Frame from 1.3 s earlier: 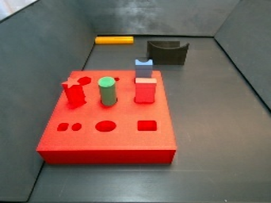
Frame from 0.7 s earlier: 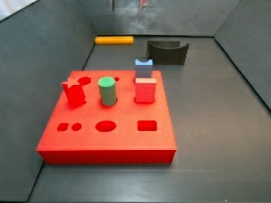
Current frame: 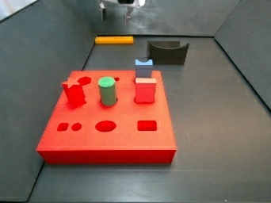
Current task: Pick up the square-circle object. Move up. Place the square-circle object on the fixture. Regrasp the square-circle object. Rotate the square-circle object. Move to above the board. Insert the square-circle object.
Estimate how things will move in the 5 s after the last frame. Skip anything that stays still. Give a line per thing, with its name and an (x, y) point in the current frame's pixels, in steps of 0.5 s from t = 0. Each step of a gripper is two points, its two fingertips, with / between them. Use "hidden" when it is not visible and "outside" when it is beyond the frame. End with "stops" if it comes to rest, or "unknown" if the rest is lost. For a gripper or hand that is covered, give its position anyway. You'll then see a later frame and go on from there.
gripper: (126, 26)/(106, 21) (130, 28)/(113, 23) (129, 32)/(115, 26) (128, 33)/(118, 26) (132, 38)/(124, 31) (132, 40)/(128, 32) (130, 41)/(128, 33) (129, 48)/(127, 39) (129, 46)/(128, 42) stops

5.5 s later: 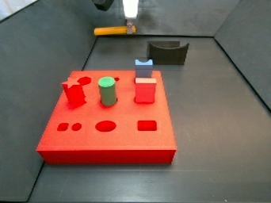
orange two-pronged square-circle peg: (115, 31) (114, 20) (114, 10) hidden (119, 0) (131, 1) (147, 2) (163, 1) (170, 0) (170, 9) (170, 24)
gripper: (130, 34)/(130, 30) (131, 25)/(130, 22) (131, 13)/(130, 11) outside outside outside outside (173, 2)/(160, 3) (176, 2)/(164, 3) (174, 11)/(162, 11) (172, 34)/(161, 33)

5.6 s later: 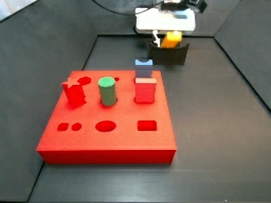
gripper: (172, 52)/(161, 52) (180, 47)/(156, 47) (183, 30)/(158, 30) (175, 24)/(149, 24) (160, 24)/(134, 24) (148, 31)/(122, 29) (145, 45)/(120, 38) (142, 48)/(124, 36) (139, 50)/(130, 33) (137, 51)/(135, 29) (139, 50)/(139, 27)

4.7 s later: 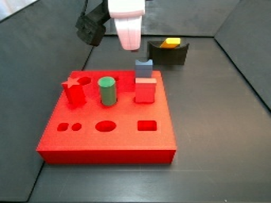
gripper: (136, 51)/(135, 28) (144, 50)/(145, 27) (156, 51)/(156, 27) (165, 51)/(164, 27) (172, 51)/(171, 27) (174, 51)/(174, 27) stops

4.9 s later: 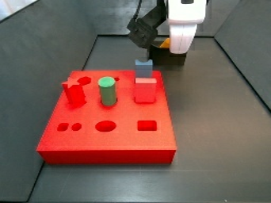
orange two-pronged square-circle peg: (168, 46) (168, 46) (169, 37) (163, 27) (147, 15) (128, 4) (120, 2) (119, 5) (118, 8) stops
gripper: (174, 51)/(174, 27) (174, 51)/(174, 27) (174, 51)/(174, 27) (169, 31)/(169, 21) (151, 10)/outside outside outside outside outside outside outside

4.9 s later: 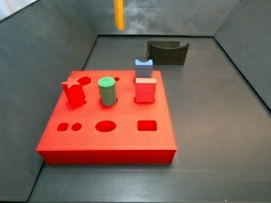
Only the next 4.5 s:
orange two-pronged square-circle peg: (119, 8) (119, 9) (119, 16) (119, 27) (120, 34) stops
gripper: outside outside outside (113, 18)/(126, 18) (115, 26)/(127, 27) (115, 26)/(127, 27) (108, 25)/(135, 25) (105, 3)/(134, 3) (104, 2)/outside (106, 4)/outside

